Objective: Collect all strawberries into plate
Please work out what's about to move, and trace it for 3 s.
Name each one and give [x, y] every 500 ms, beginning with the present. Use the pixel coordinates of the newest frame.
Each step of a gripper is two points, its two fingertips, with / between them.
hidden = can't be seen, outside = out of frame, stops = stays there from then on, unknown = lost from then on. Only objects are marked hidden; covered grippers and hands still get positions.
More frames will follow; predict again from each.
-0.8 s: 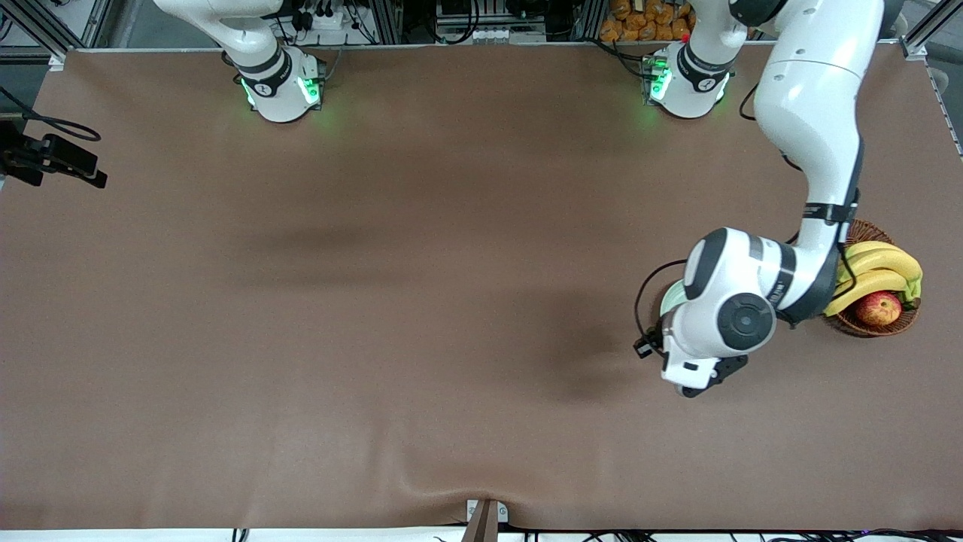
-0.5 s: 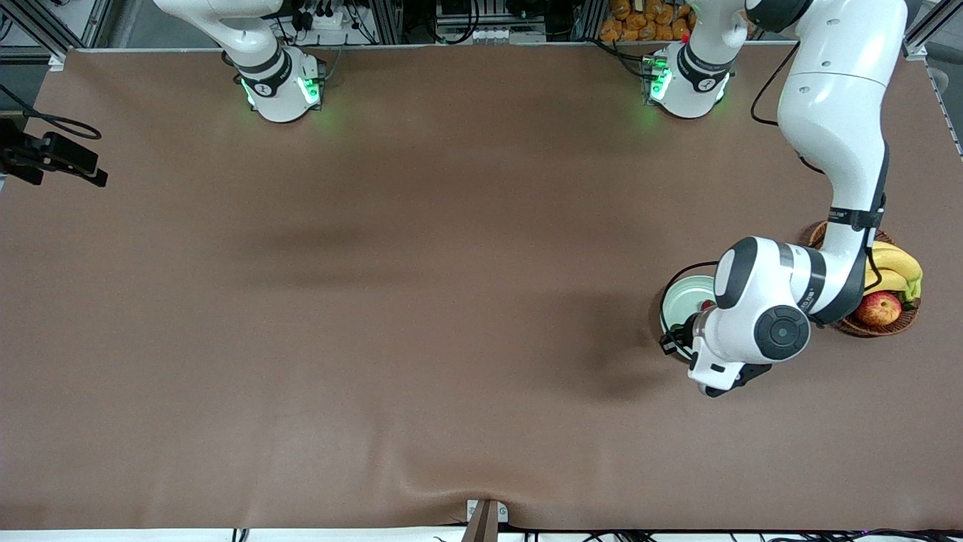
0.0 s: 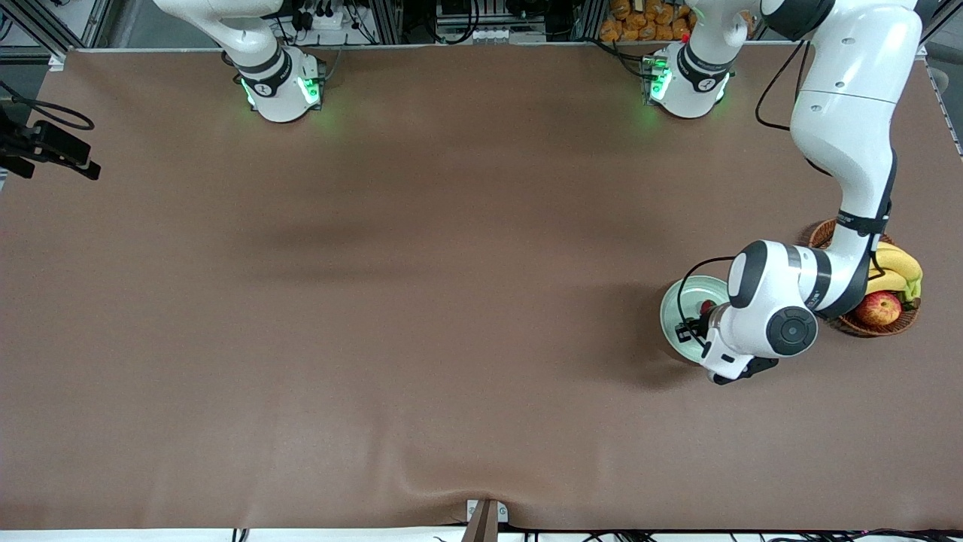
robot's left gripper: [684, 327]/[701, 321] [696, 339]/[737, 324] [752, 296]/[804, 279] [779, 239]/[839, 228] [815, 212]/[878, 206] [809, 192]/[871, 191] [814, 193]/[876, 191]

